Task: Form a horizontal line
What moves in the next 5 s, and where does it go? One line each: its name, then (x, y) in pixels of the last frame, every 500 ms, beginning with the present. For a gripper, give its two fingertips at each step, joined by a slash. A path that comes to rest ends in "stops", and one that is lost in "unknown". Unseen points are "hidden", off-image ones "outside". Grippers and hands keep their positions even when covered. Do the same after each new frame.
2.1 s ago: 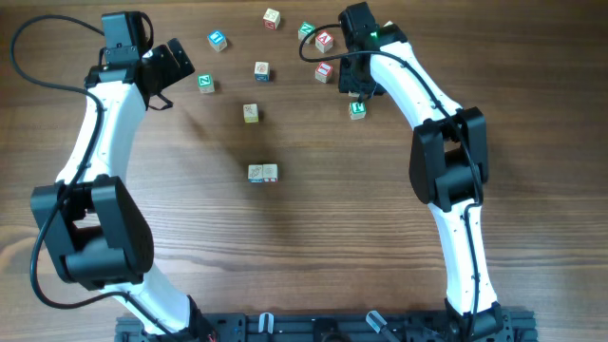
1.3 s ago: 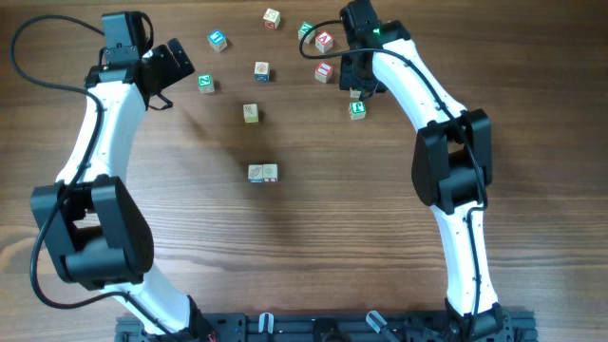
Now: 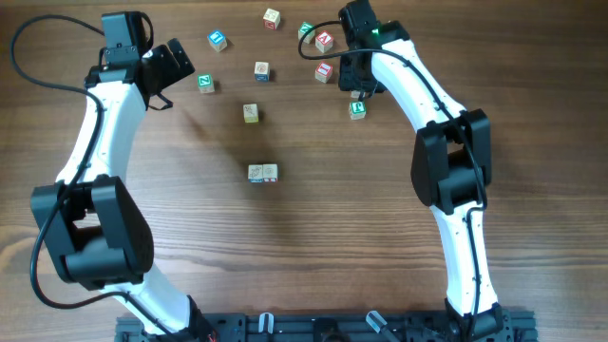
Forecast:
yellow block: (355, 89) (355, 89) hidden (355, 89) hidden hidden (294, 172) stops
robot's right gripper: (350, 83)/(368, 84) (350, 85)/(369, 86) (350, 89)/(367, 89) (353, 85)/(364, 85) (349, 73)/(362, 73) (294, 170)/(306, 170) (285, 159)/(311, 161) (307, 144)/(329, 145) (311, 160)/(312, 160) (306, 172)/(306, 172) (305, 181)/(306, 181)

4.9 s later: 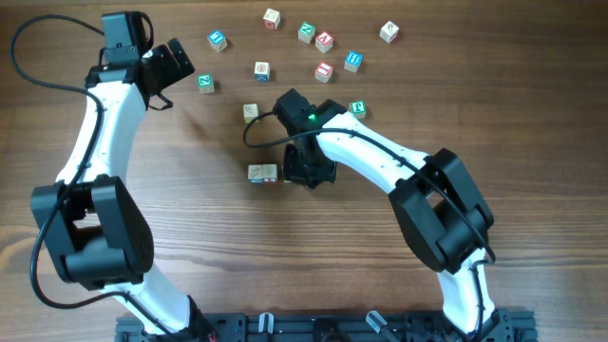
robot's right gripper: (301, 182)/(301, 182) (296, 176)/(297, 176) (297, 169)/(298, 169) (298, 172)/(298, 172) (294, 171)/(295, 171) (317, 155)/(332, 156) (322, 150)/(323, 150) outside (306, 37)/(337, 19) (309, 49)/(334, 34) (314, 43)/(326, 36)

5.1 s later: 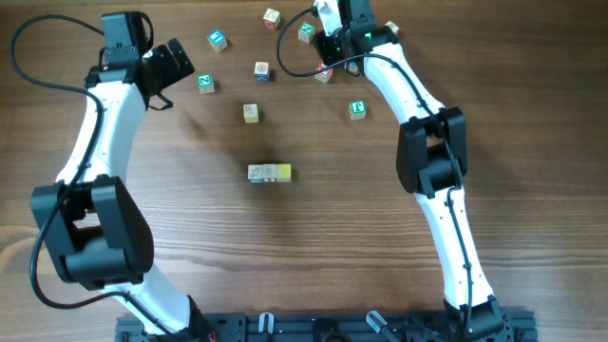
block with red letter A: hidden hidden (326, 129) (309, 143) (289, 158) (289, 158) (290, 158) (296, 162) (298, 164) (300, 167) (301, 168)
robot's right gripper: (315, 43)/(326, 36) (326, 6)/(337, 1) (320, 126)/(331, 126) (303, 140)/(314, 139) (300, 140)/(322, 138) (267, 142)/(309, 140) (278, 146)/(309, 149) (297, 152)/(327, 154) (300, 156)/(332, 157) (312, 137)/(330, 138) (298, 149)/(298, 149)

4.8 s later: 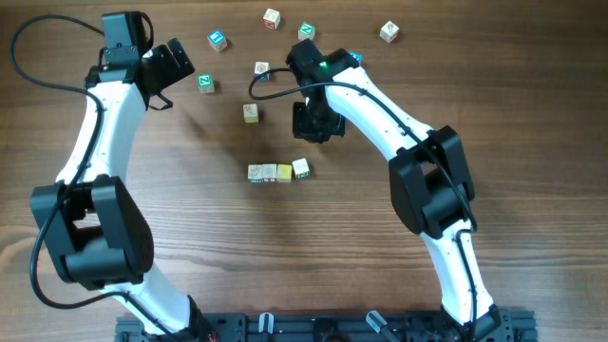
robot's right gripper: (311, 140)/(311, 140) (301, 156)/(301, 156) (300, 149)/(301, 149) (301, 157)/(301, 157) (307, 143)/(307, 143) (304, 158)/(305, 158) (302, 161)/(302, 161) (300, 161)/(300, 161) (318, 167)/(318, 167) (306, 176)/(308, 176) (317, 172)/(319, 172)

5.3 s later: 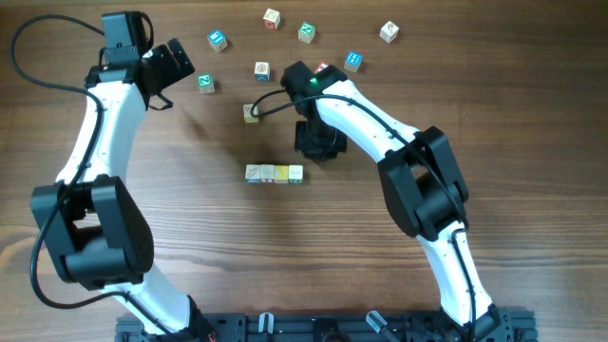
white block with red face: (389, 31) (389, 31) (389, 31) hidden hidden hidden hidden hidden hidden (402, 32) (371, 102)
robot's right gripper: (315, 158)/(324, 158) (327, 146)/(350, 149) (339, 141)/(339, 141) (320, 20)/(365, 22) (342, 19)/(388, 19) (392, 25)/(422, 20) (380, 20)/(411, 10) (383, 31)/(401, 26) (386, 31)/(398, 27) (398, 50)/(410, 50) (347, 105)/(358, 106)

